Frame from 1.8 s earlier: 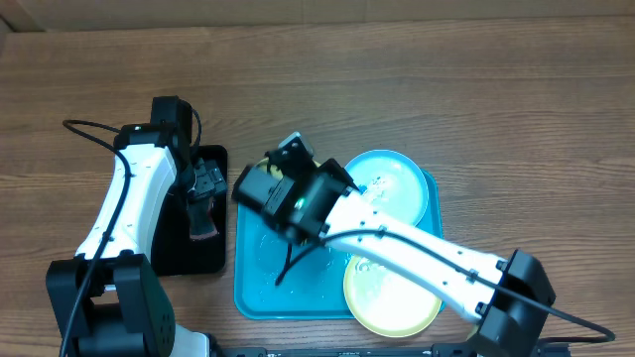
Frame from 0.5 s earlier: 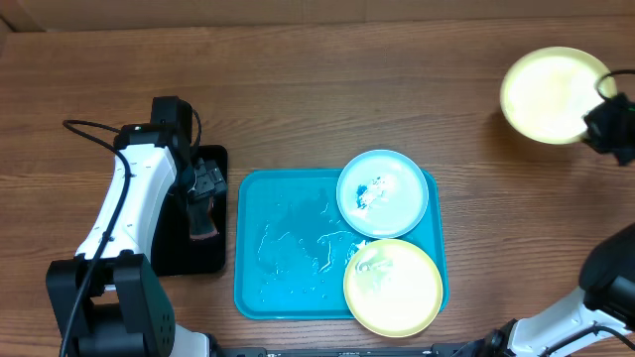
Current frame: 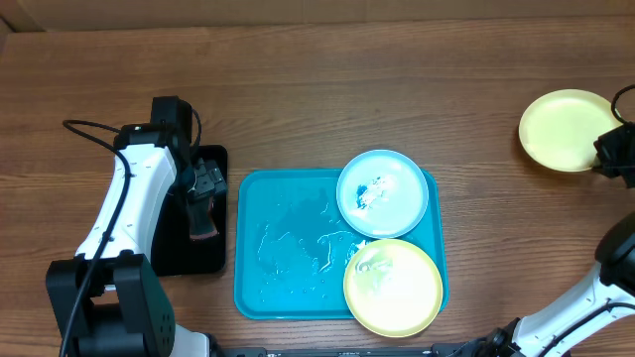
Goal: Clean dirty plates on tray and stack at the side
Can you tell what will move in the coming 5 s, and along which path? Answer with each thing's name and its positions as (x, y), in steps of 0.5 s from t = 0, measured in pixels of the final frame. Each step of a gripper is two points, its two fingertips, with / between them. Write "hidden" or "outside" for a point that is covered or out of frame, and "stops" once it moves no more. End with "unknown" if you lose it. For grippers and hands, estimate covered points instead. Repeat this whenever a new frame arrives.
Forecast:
clean yellow plate: (570, 130) (513, 145) (511, 151) stops
light blue plate: (382, 193) (382, 193) (382, 193) (382, 193) (382, 193) (382, 193) (381, 193) (374, 194) (354, 201) (322, 215) (324, 218)
robot's left gripper: (165, 213)/(212, 193) (165, 212)/(212, 192) (165, 212)/(212, 193) (166, 210)/(212, 191) (167, 208)/(210, 191) (167, 208)/(211, 190) (166, 208)/(211, 190) (167, 209)/(211, 192) (169, 207)/(208, 193) (175, 198)/(204, 189) (194, 216)/(201, 214)
robot's right gripper: (598, 170)/(598, 170) (542, 184)/(542, 184) (540, 188)/(549, 198) (516, 127)/(536, 140) (444, 199)/(456, 203) (428, 201)/(443, 205) (414, 203)/(428, 206) (418, 204)/(419, 205) (392, 210)/(393, 210) (367, 216)/(368, 216) (370, 220)/(370, 220)

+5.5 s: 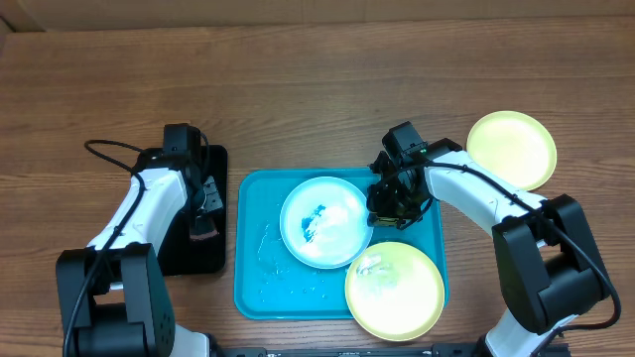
pink and dark sponge: (201, 220) (202, 221) (196, 212) (190, 203) (222, 178) (296, 196) (319, 213) (343, 227) (347, 225) (313, 221) (322, 228)
robot's left gripper: (190, 216)/(206, 210) (200, 219)/(201, 219) (193, 207)/(193, 207) (186, 199)/(186, 199) (230, 173)/(230, 173) (296, 195)/(296, 195) (319, 203)/(319, 203) (342, 226)/(342, 226) (355, 228)/(355, 228) (310, 221)/(310, 221) (301, 218)/(301, 218)

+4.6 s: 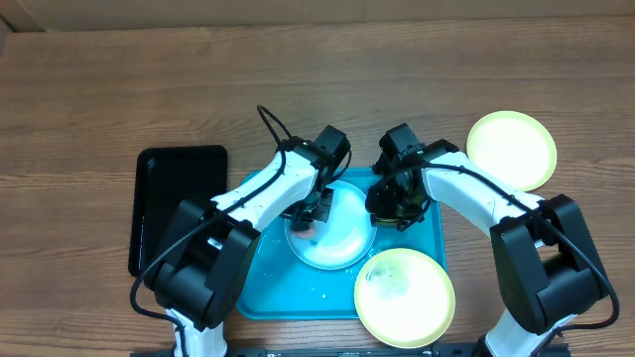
pink and dark sponge: (307, 220) (326, 230) (345, 239) (342, 235) (319, 227) (303, 222) (312, 230) (333, 238) (336, 243) (330, 244) (315, 228)
robot's left gripper: (300, 218)/(300, 218) (309, 222)/(310, 222) (350, 240)/(351, 240) (335, 228)/(335, 228) (294, 204)/(294, 204) (298, 220)/(298, 220) (315, 229)/(315, 229) (342, 235)/(342, 235) (336, 244)/(336, 244) (331, 240)/(331, 240) (283, 211)/(283, 211)

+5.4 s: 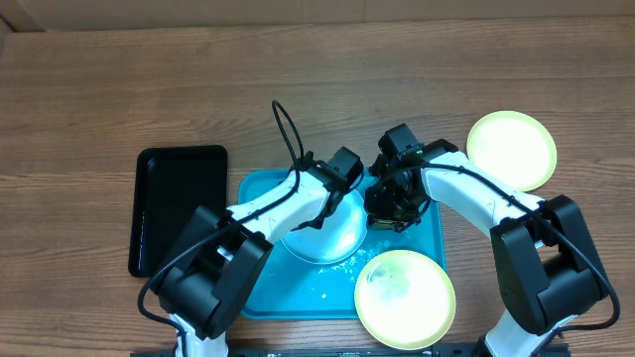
pink and dark sponge: (303, 215) (320, 203) (323, 206) (320, 201) (316, 195) (316, 194) (313, 186) (306, 167) (248, 164) (229, 174) (207, 177)
robot's left gripper: (286, 210)/(286, 210) (322, 201)/(322, 201) (325, 204)/(325, 204) (317, 192)/(317, 192) (315, 189)/(315, 189) (315, 189)/(315, 189) (309, 184)/(310, 184) (302, 160)/(302, 160) (244, 162)/(244, 162) (227, 173)/(227, 173) (201, 174)/(202, 174)
robot's right gripper: (372, 229)/(373, 229) (375, 230)/(375, 230) (375, 230)/(375, 230) (376, 229)/(376, 229) (376, 228)/(377, 228) (367, 223)/(379, 223) (363, 214)/(374, 215) (360, 209)/(370, 210) (359, 206)/(369, 207) (358, 209)/(365, 209) (360, 213)/(360, 213)

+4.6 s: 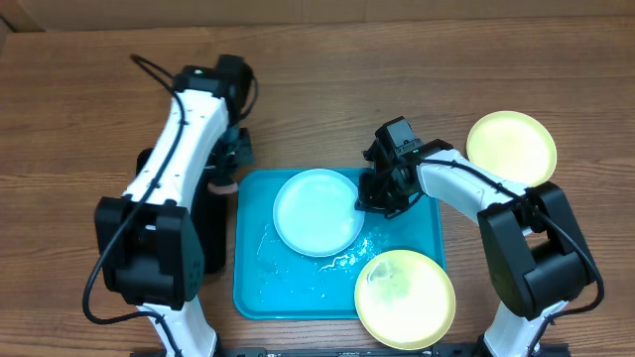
light blue plate: (319, 212) (319, 211) (347, 195) (341, 209) (335, 208) (325, 196) (309, 197) (298, 202) (303, 179) (376, 120) (483, 99)
pink and dark sponge: (225, 176) (202, 178) (198, 188) (199, 203) (200, 212) stops
robot's left gripper: (219, 174)/(220, 174) (198, 175)/(198, 175) (190, 180)/(191, 180) (197, 211)/(197, 211) stops
robot's right gripper: (360, 209)/(362, 210) (364, 214)/(364, 214) (393, 188)/(393, 188) (379, 193)/(379, 193) (370, 183)/(370, 182) (358, 166)/(358, 166) (320, 180)/(320, 180) (316, 179)/(316, 179) (336, 172)/(336, 171) (416, 123)/(417, 123) (553, 126)/(553, 126)

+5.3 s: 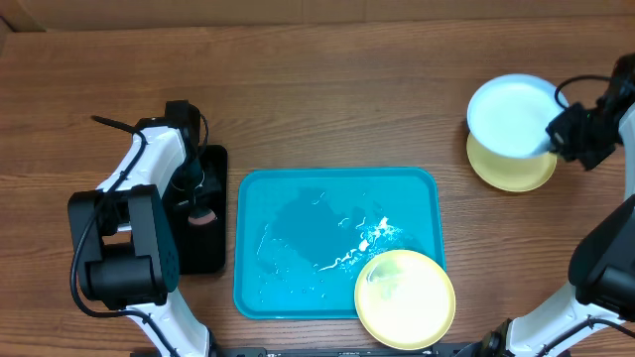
light blue plate: (518, 116) (514, 129) (510, 142) (509, 147) stops
stained yellow plate: (405, 299) (405, 299) (405, 299) (405, 299) (405, 299) (405, 299) (405, 299) (404, 299) (399, 298) (393, 291) (384, 265)
robot's right gripper: (553, 153)/(553, 153) (565, 187)/(565, 187) (541, 179)/(542, 179) (530, 164)/(552, 188) (476, 136)/(504, 148) (465, 187)/(496, 202) (435, 252)/(471, 265) (424, 271)/(458, 285) (428, 278)/(448, 287) (429, 270)/(437, 273) (414, 235)/(431, 241)

